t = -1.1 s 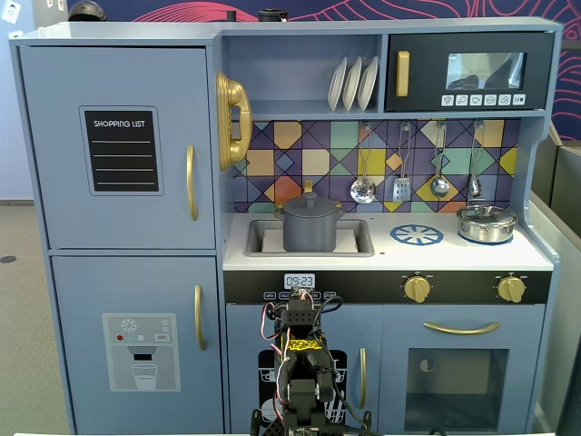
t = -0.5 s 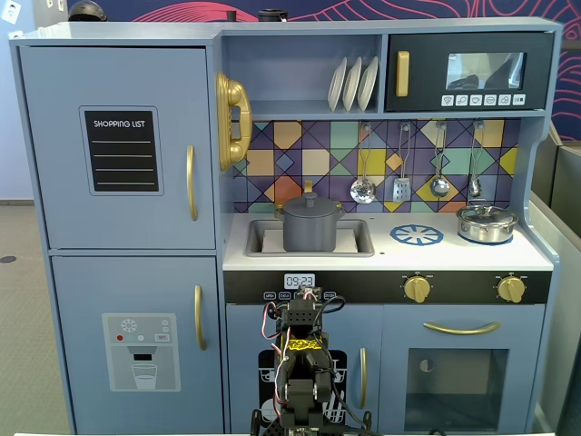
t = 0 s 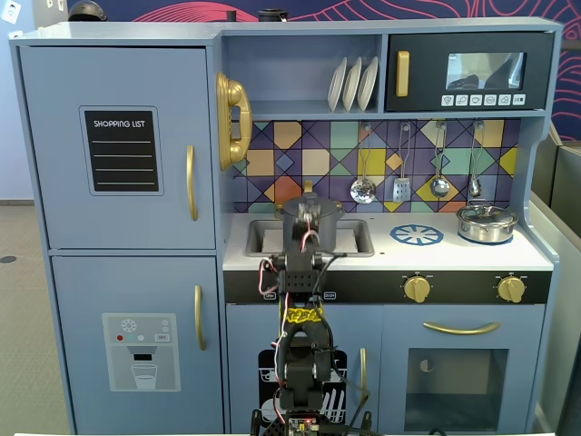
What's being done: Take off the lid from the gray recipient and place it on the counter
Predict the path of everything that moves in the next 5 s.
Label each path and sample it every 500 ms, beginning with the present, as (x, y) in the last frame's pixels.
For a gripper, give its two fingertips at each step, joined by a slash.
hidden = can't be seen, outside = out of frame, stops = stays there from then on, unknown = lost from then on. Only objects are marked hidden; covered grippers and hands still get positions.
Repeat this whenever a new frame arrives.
gray pot lid: (310, 205) (310, 205) (310, 205) (310, 205) (310, 205) (310, 205) (314, 201) (318, 195) (374, 194) (398, 216) (407, 240)
black robot gripper: (301, 247)/(308, 247) (299, 212)/(314, 212) (300, 204)/(319, 204) (301, 197)/(324, 197) (305, 196)/(326, 196) (304, 196)/(317, 196) (307, 192)/(318, 192) (311, 186)/(322, 186) (367, 184)/(377, 186) (394, 206)/(403, 209) (403, 229)/(412, 232)

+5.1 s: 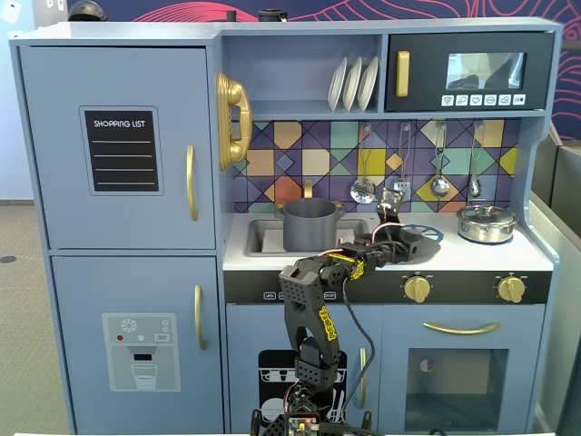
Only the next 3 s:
black robot gripper: (405, 233)/(414, 236) (406, 236)/(416, 239) (397, 235)/(420, 238) (345, 232)/(361, 235) (301, 296)/(307, 296) (298, 320)/(304, 320) (300, 322)/(305, 322)

